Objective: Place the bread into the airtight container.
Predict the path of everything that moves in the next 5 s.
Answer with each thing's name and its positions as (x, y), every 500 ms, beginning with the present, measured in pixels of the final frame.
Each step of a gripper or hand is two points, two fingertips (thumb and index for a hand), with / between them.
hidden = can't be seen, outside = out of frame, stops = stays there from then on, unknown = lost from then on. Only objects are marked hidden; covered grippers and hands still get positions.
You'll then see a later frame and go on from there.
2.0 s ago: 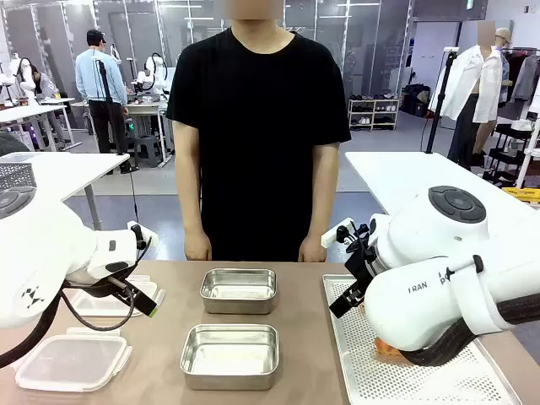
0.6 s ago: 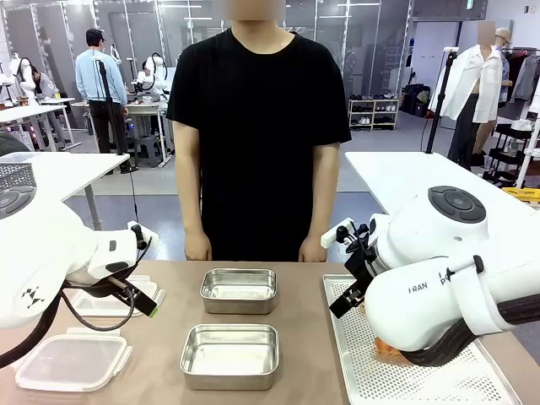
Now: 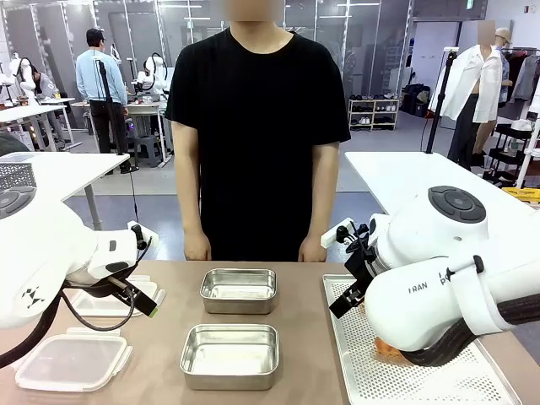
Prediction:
robot's left gripper: (154, 314)/(127, 295) (155, 299)/(129, 281) (131, 235)/(108, 230) (60, 197)/(33, 193) outside outside outside stops
robot's right gripper: (364, 291)/(335, 312) (368, 275)/(339, 295) (400, 215)/(369, 222) (487, 178)/(453, 184) outside outside outside outside stops

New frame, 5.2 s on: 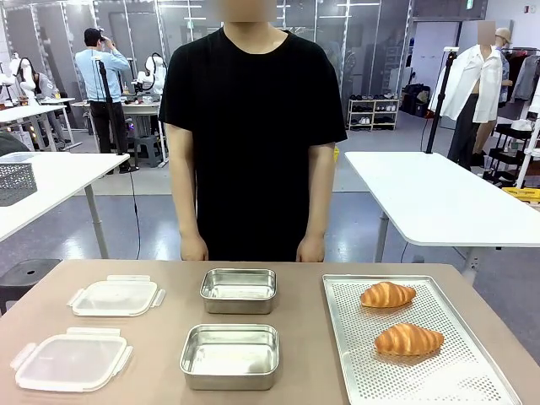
robot's right gripper: outside (470, 161)/(456, 203) (409, 229)/(409, 269) (399, 281)/(406, 318) (399, 286)/(408, 324) (399, 290)/(407, 327) (395, 308)/(404, 343) (396, 309)/(408, 344) (402, 310)/(414, 344) (404, 322)/(416, 354) (403, 331)/(413, 356)

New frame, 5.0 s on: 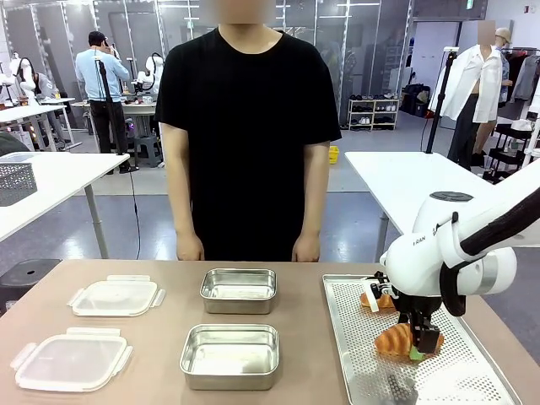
golden croissant: (408, 340) (408, 339) (410, 316) (350, 300) (283, 315) (255, 324) (226, 333) (227, 343) (228, 353) stops
hand on the left: (202, 261)/(197, 267) (202, 261)/(197, 267) (202, 261)/(197, 267) (204, 261)/(199, 267) (209, 260)/(204, 266) (213, 259)/(208, 265) (216, 259)/(211, 265) (214, 258)/(208, 264) (211, 258)/(206, 264) (213, 257)/(208, 263) (218, 256)/(213, 263)
hand on the right: (294, 262)/(300, 267) (293, 262)/(299, 267) (294, 262)/(300, 268) (296, 262)/(302, 269) (303, 262)/(309, 269) (305, 262)/(310, 268) (306, 261)/(312, 267) (304, 261)/(310, 267) (302, 261)/(308, 267) (305, 260)/(311, 266) (312, 260)/(318, 266)
robot's right gripper: (403, 331)/(413, 356) (404, 333)/(411, 351) (405, 313)/(410, 327) (350, 297)/(354, 313) (285, 309)/(286, 326) (242, 325)/(239, 342) (229, 329)/(225, 345) (228, 329)/(221, 355) (229, 322)/(220, 354) stops

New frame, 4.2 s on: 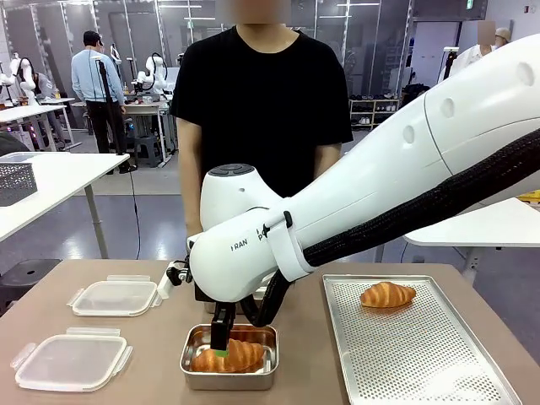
clear plastic lid: (72, 361) (72, 361) (72, 361) (72, 361) (72, 361) (72, 361) (69, 363) (99, 358) (178, 345) (239, 337) (231, 348)
hand on the left: (210, 257)/(205, 263) (215, 257)/(210, 263) (220, 256)/(215, 263) (216, 254)/(211, 261) (176, 249)/(171, 257) (101, 294)/(89, 306) (84, 312)/(71, 325) (106, 315)/(93, 330) (154, 322)/(141, 340) (192, 329)/(178, 349) (187, 339)/(170, 354)
hand on the right: (301, 261)/(307, 267) (308, 260)/(314, 266) (315, 260)/(321, 265) (319, 259)/(324, 265) (308, 260)/(314, 266) (292, 259)/(298, 263) (284, 256)/(290, 259) (282, 268)/(290, 271) (282, 300)/(297, 304) (280, 329)/(300, 334) (269, 343)/(293, 349)
robot's right gripper: (230, 320)/(220, 354) (232, 320)/(222, 354) (231, 320)/(222, 354) (231, 320)/(222, 354) (261, 285)/(249, 317) (370, 252)/(353, 274) (433, 266)/(407, 280) (430, 267)/(403, 281) (432, 256)/(405, 271) (403, 236)/(389, 258) (431, 243)/(425, 269)

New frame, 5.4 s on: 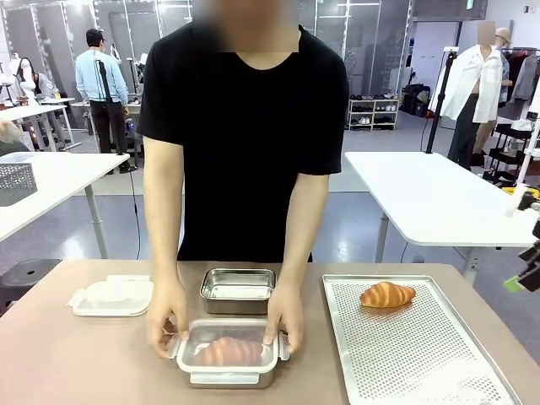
hand on the left: (185, 338)/(169, 354) (200, 329)/(206, 359) (216, 323)/(228, 366) (222, 333)/(194, 384) (184, 321)/(167, 366) (183, 264)/(178, 286) (201, 244)/(200, 251) (216, 253)/(210, 257) (218, 252)/(212, 252) (201, 253)/(197, 258) (184, 255)/(179, 260)
hand on the right: (267, 343)/(292, 351) (237, 352)/(261, 367) (218, 353)/(242, 378) (244, 338)/(266, 379) (267, 305)/(283, 339) (287, 251)/(295, 268) (306, 245)/(308, 251) (318, 253)/(321, 259) (312, 252)/(316, 258) (293, 255)/(296, 260) (278, 257)/(283, 262)
robot's right gripper: (519, 260)/(504, 286) (524, 260)/(508, 287) (527, 262)/(511, 288) (528, 261)/(511, 287) (528, 261)/(512, 287) (527, 261)/(510, 286) (519, 257)/(503, 283) (465, 233)/(453, 262) (419, 239)/(415, 268) (393, 262)/(395, 291) (387, 268)/(393, 294)

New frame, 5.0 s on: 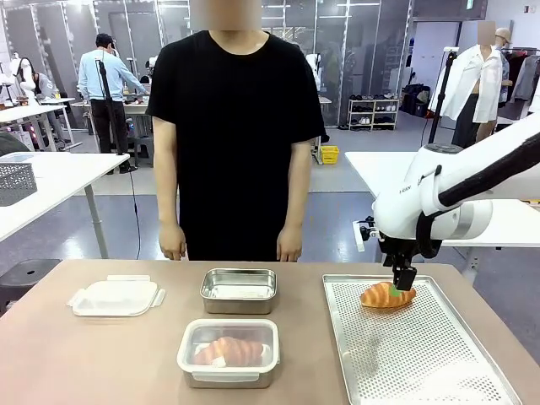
golden croissant: (387, 295) (387, 295) (387, 295) (387, 295) (387, 295) (384, 286) (377, 264) (345, 249) (289, 250) (266, 259) (243, 269)
hand on the left: (184, 255)/(179, 260) (206, 256)/(202, 260) (216, 256)/(212, 261) (216, 256)/(212, 261) (215, 256)/(211, 261) stops
hand on the right: (278, 257)/(283, 262) (297, 258)/(301, 263) (305, 258)/(309, 263) (304, 258)/(308, 263) (302, 258)/(307, 263) stops
robot's right gripper: (387, 268)/(393, 294) (385, 274)/(393, 298) (382, 280)/(391, 303) (380, 281)/(388, 303) (378, 289)/(386, 308) (380, 292)/(385, 305) (379, 269)/(382, 282) (345, 248)/(342, 261) (285, 250)/(281, 263) (251, 257)/(245, 270) (238, 269)/(231, 281)

